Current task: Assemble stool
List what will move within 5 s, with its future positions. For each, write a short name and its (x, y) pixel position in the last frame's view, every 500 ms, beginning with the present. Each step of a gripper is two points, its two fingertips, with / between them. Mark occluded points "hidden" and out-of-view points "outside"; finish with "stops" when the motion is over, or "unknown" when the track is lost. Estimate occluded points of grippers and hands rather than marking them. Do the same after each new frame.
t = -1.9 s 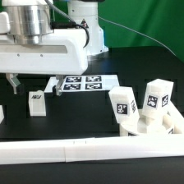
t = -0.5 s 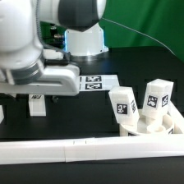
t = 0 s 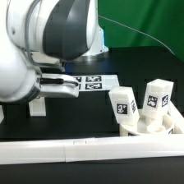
white stool leg with tags: (37, 103) (37, 103) (37, 103) (38, 103) (38, 104) (39, 99) (43, 78) (54, 73) (64, 67) (84, 68) (107, 68)
gripper: (25, 93)/(52, 94) (23, 95)/(50, 96) (23, 101)/(52, 101) (24, 103)/(51, 105) (30, 104)/(44, 105) (30, 104)/(43, 105) (31, 77)/(45, 78) (42, 73)/(58, 74) (58, 61)/(75, 62) (91, 54)/(110, 56) (99, 69)/(118, 70)

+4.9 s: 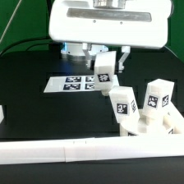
white stool leg with tags: (105, 72) (116, 49) (121, 41) (135, 57) (146, 68) (151, 78) (153, 89) (157, 95) (160, 100) (160, 103) (160, 104)
white stool leg with tags: (125, 107) (121, 106) stops
round white stool seat: (147, 127) (144, 126) stops
gripper: (97, 69)/(116, 71) (105, 45)/(125, 46) (111, 36)/(131, 37) (124, 56)/(143, 59) (134, 59)/(153, 61) (141, 74)/(160, 76) (147, 85)/(166, 88) (152, 91)/(170, 93) (154, 95)/(172, 97) (154, 97)/(172, 100) (153, 99)/(171, 101)

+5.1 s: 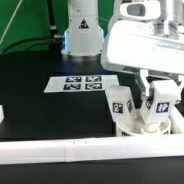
white stool leg with tags: (160, 104) (160, 104) (159, 104) (159, 103) (159, 103) (156, 95) (152, 81) (137, 84) (120, 89) (93, 87) (80, 89)
white stool leg with tags: (121, 107) (121, 107) (120, 106) (119, 106) (119, 106) (118, 106) (116, 105) (120, 102) (125, 99) stops
white stool leg with tags: (156, 102) (156, 102) (154, 102) (154, 102) (154, 102) (153, 102) (152, 103) (156, 103) (160, 103) stops
round white stool seat: (143, 127) (143, 127) (142, 127) (141, 126) (141, 126) (139, 126) (137, 126) (138, 125) (138, 123) stops
gripper: (153, 99)/(171, 101) (153, 99)/(171, 101) (152, 98)/(170, 101) (152, 98)/(170, 101) (152, 98)/(170, 101) (144, 78)/(163, 80) (145, 76)/(164, 78) (108, 84)/(126, 87) (108, 86)/(125, 89) (76, 84)/(94, 87) (76, 86)/(94, 88)

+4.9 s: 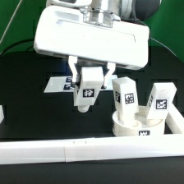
white stool leg with tags: (88, 88) (45, 91) (48, 103) (43, 108) (40, 110) (43, 113) stops
gripper: (79, 84)/(97, 87) (35, 92)/(53, 93) (39, 110)/(56, 111) (31, 112)/(47, 112) (28, 112)/(48, 112) (26, 108)/(57, 108) (26, 107)/(57, 106) (23, 105)/(53, 106) (25, 106)/(54, 109) (26, 110)/(56, 114) (25, 110)/(54, 114)

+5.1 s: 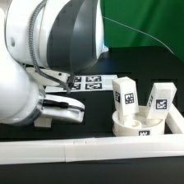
white stool leg with tags: (43, 113) (43, 110) (44, 107) (44, 98) (51, 86) (72, 76) (102, 79) (120, 83) (134, 85) (139, 89) (140, 94)
gripper: (25, 109)/(54, 114) (32, 110)/(46, 113) (32, 110)/(47, 112) (35, 84)/(51, 86) (44, 77)/(62, 79) (55, 74)/(74, 75) (99, 76)/(118, 77) (114, 76)/(133, 77) (118, 78)/(136, 79) (128, 82)/(145, 84) (130, 90)/(146, 92)

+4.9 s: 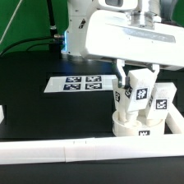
white stool leg with tags: (139, 93) (141, 98) (139, 100) (139, 103) (141, 106) (145, 106) (145, 106) (147, 108) stops
white stool leg with tags: (126, 99) (126, 99) (126, 98) (127, 98) (128, 98) (130, 99) stops
white stool leg with tags: (161, 103) (161, 103) (160, 103) (161, 103) (163, 103) (167, 103) stops
round white stool seat: (139, 122) (139, 122) (138, 123) (138, 122) (141, 122) (145, 123) stops
gripper: (129, 88)/(145, 90) (131, 91)/(147, 93) (128, 94)/(144, 95) (129, 100)/(145, 101) (128, 100)/(145, 102) (119, 99)/(151, 102) (117, 98)/(151, 102) (125, 92)/(159, 96) (122, 72)/(159, 74) (114, 68)/(151, 67) (109, 74)/(147, 70)

